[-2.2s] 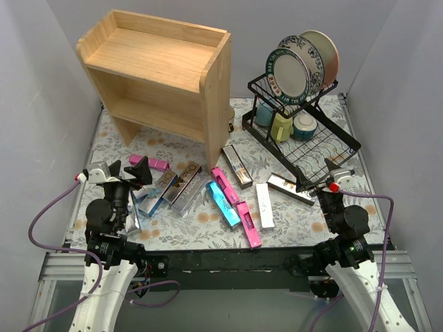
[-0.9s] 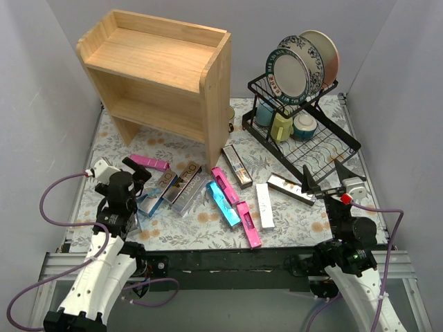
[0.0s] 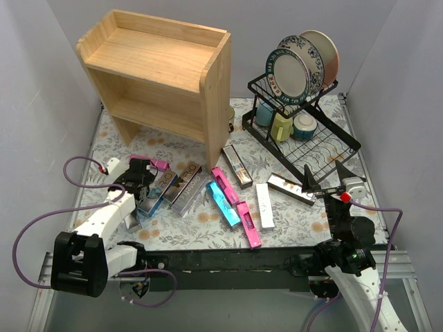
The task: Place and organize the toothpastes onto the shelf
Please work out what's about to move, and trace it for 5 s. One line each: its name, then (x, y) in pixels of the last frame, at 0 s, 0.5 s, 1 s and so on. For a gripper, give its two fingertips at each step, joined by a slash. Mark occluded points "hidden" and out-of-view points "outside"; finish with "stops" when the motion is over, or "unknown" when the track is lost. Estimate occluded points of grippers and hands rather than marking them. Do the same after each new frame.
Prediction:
silver toothpaste box: (130, 210) (137, 195) (137, 194) hidden hidden (135, 107) (131, 102) stops
robot's left gripper: (130, 196)/(144, 179) (132, 201)/(145, 186) (134, 198)/(146, 184) (137, 196)/(145, 188) (128, 159)/(138, 153) (138, 131)/(150, 130) (123, 121)/(134, 120) (113, 114)/(137, 111) (109, 131)/(122, 111) (125, 131)/(127, 110) (125, 127)/(126, 114)

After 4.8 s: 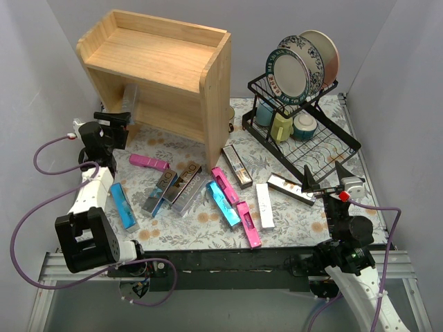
robot's left gripper: (127, 130)/(128, 113) (121, 123)/(121, 115) (106, 117)/(106, 109) (107, 117)/(107, 109) (108, 116)/(107, 107) (106, 124)/(106, 105) (104, 113)/(103, 102) (107, 112)/(107, 101) (109, 110)/(109, 98) (131, 135)/(142, 120) (173, 178)/(194, 172)

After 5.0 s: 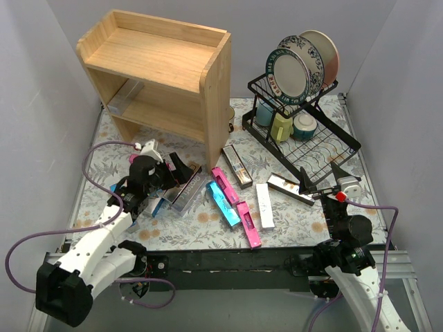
silver toothpaste box: (190, 194) (190, 194) (190, 194) (190, 194) hidden hidden hidden (163, 113) (156, 109) (149, 106) (148, 107)
robot's left gripper: (172, 176)/(192, 170) (172, 206)/(196, 200) (168, 210)/(193, 205) (179, 210)/(200, 209) (185, 208)/(199, 207) (183, 210)/(194, 209) (177, 180)/(189, 178) (157, 138)/(169, 137) (143, 120)/(154, 120) (134, 120)/(159, 118) (132, 129)/(146, 109)

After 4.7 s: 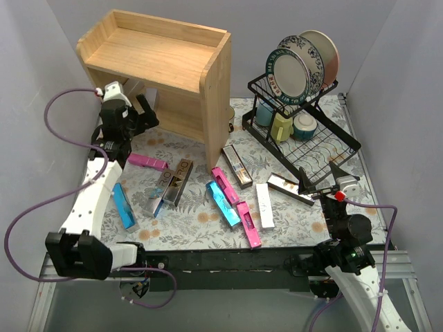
silver toothpaste box: (148, 107) (147, 107) (147, 107) (147, 106) (144, 105) (140, 103) (136, 101) stops
robot's left gripper: (130, 123)/(154, 113) (142, 140)/(149, 118) (147, 130)/(149, 111) (146, 129)/(146, 112) (141, 126)/(141, 117) (130, 122)/(129, 113) (128, 119)/(127, 110) (124, 123)/(124, 105) (118, 121)/(117, 101) (119, 113)/(118, 93) (120, 114)/(120, 94)

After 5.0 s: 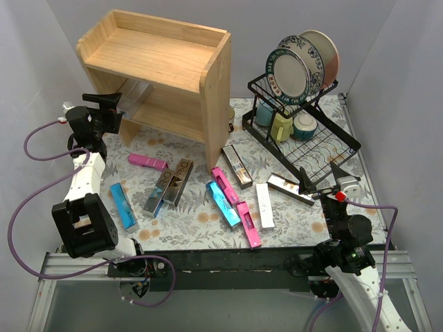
silver toothpaste box: (265, 206) (265, 206) (265, 206) (265, 206) (265, 206) (265, 206) (266, 207) (266, 204) (262, 190) (259, 185) (256, 186)
robot's left gripper: (120, 114)/(120, 94) (120, 112)/(119, 91) (118, 114)/(120, 92) (131, 135)/(149, 122) (150, 165)/(172, 161) (157, 176)/(179, 173) (172, 181)/(193, 179) (215, 192)/(239, 195) (246, 195)/(273, 205) (249, 192)/(274, 203) (244, 190)/(266, 197)
robot's right gripper: (301, 166)/(330, 161) (301, 167)/(329, 161) (299, 167)/(327, 160) (282, 159)/(307, 151) (265, 174)/(287, 171) (253, 194)/(271, 191) (256, 197)/(268, 195) (258, 193)/(269, 192) (252, 175)/(264, 175) (250, 169)/(261, 170) (250, 169)/(260, 172)

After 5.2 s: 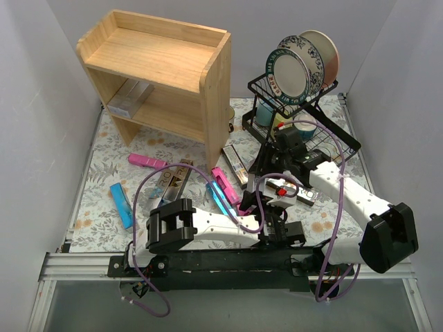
silver toothpaste box: (254, 187) (255, 188) (245, 180) (240, 164) (247, 144) (215, 159) (177, 153) (164, 126) (154, 108) stops
robot's left gripper: (246, 191)/(264, 197) (245, 193)/(256, 195) (235, 193)/(246, 195) (220, 182)/(232, 182) (236, 158)/(249, 161) (200, 175)/(213, 176) (167, 172)/(180, 170) (155, 133)/(167, 131) (145, 116)/(156, 116) (136, 115)/(161, 114) (125, 130)/(142, 113)
robot's right gripper: (250, 170)/(259, 173) (250, 171)/(259, 175) (246, 161)/(262, 168) (260, 146)/(279, 148) (285, 141)/(308, 142) (295, 145)/(321, 146) (294, 149)/(319, 150) (295, 151)/(320, 151) (296, 157)/(320, 155) stops

